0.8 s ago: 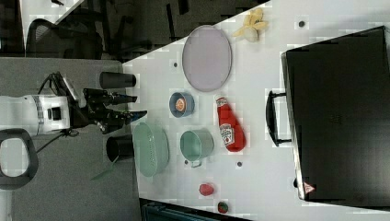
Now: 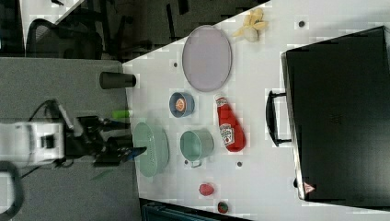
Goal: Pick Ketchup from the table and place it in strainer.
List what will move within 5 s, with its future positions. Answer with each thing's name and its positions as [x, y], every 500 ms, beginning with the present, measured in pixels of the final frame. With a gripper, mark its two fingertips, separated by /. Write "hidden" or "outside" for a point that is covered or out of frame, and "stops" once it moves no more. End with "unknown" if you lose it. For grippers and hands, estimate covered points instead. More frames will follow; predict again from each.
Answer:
red ketchup bottle: [230, 127] [230, 127] [230, 127] [229, 124] [228, 121] [226, 119] [189, 125] [151, 131] [120, 137] [131, 143] [141, 149]
robot gripper: [146, 149]/[132, 125] [192, 138]/[176, 129] [212, 131]/[204, 129] [220, 130]/[213, 128] [229, 129]/[223, 126] [236, 128]/[231, 125] [198, 134]/[192, 133] [161, 140]/[153, 140] [129, 146]/[120, 146] [125, 147]/[117, 142] [121, 149]/[115, 139]

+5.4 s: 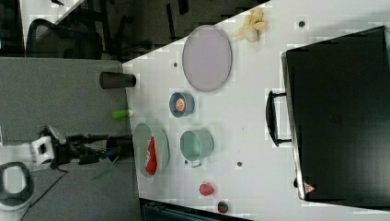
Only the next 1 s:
robot gripper: [118, 151]/[112, 136] [133, 152]/[125, 130] [148, 154]/[138, 125]

